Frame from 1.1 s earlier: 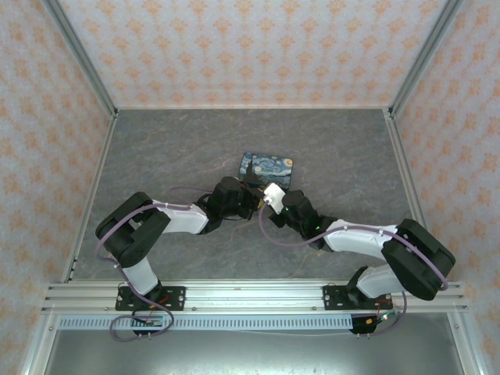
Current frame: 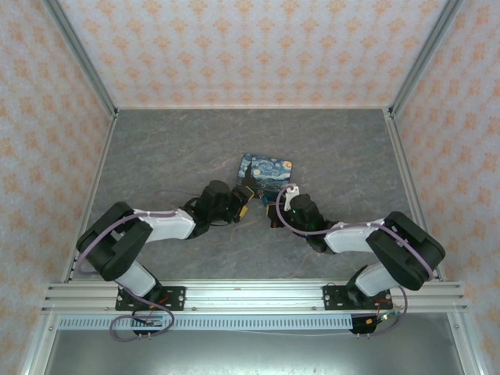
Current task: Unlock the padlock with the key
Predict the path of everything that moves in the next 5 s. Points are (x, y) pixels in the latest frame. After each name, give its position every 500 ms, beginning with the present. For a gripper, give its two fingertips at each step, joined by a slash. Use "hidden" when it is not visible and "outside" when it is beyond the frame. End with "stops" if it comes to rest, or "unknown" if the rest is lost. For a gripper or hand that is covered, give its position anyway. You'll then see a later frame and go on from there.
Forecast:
small silver key: hidden hidden (260, 209) (258, 203) (258, 204) (257, 204) (257, 204) (258, 205) (259, 205) (263, 202) (267, 199)
robot's left gripper: (246, 207)/(252, 195) (220, 196)/(231, 179) (229, 182)/(244, 169) (229, 190)/(243, 179) (230, 191)/(242, 179) (230, 191)/(242, 179) (230, 191)/(243, 179) (230, 191)/(243, 180) (230, 191)/(243, 180) (229, 194)/(242, 182) (231, 195)/(243, 183)
robot's right gripper: (269, 206)/(269, 206) (274, 207)/(277, 209) (272, 195)/(281, 200) (273, 179)/(281, 183) (272, 193)/(282, 195) (259, 193)/(268, 195) (259, 191)/(265, 193) (260, 193)/(264, 194) (264, 194)/(264, 194) (270, 194)/(270, 194) (274, 189)/(274, 189)

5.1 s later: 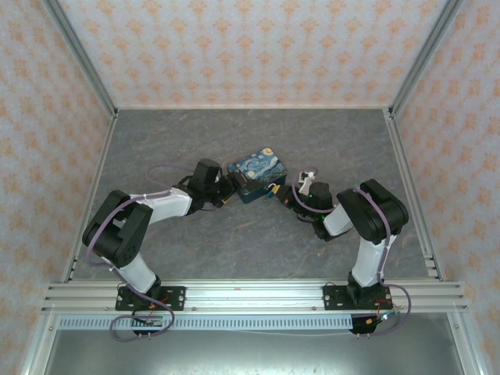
small blue padlock: (271, 192) (280, 192) (290, 191) (292, 223) (282, 239) (279, 238) (276, 236) stops
small silver key: (268, 198) (278, 198) (287, 198) (291, 230) (281, 245) (277, 244) (273, 243) stops
robot's left gripper: (230, 195)/(243, 183) (226, 197)/(241, 183) (204, 187)/(227, 174) (175, 179)/(201, 169) (170, 185)/(197, 175) (168, 187)/(195, 177) (167, 187)/(194, 178) (153, 181)/(182, 171) (134, 177)/(166, 168) (130, 186)/(159, 177) (151, 181)/(178, 178)
robot's right gripper: (275, 188)/(275, 188) (284, 185)/(284, 185) (295, 187)/(295, 187) (294, 216)/(294, 216) (284, 233)/(284, 233) (278, 231)/(279, 231) (278, 223)/(283, 224) (307, 187)/(325, 190) (335, 185)/(364, 190) (342, 178)/(368, 185) (334, 171)/(359, 175)

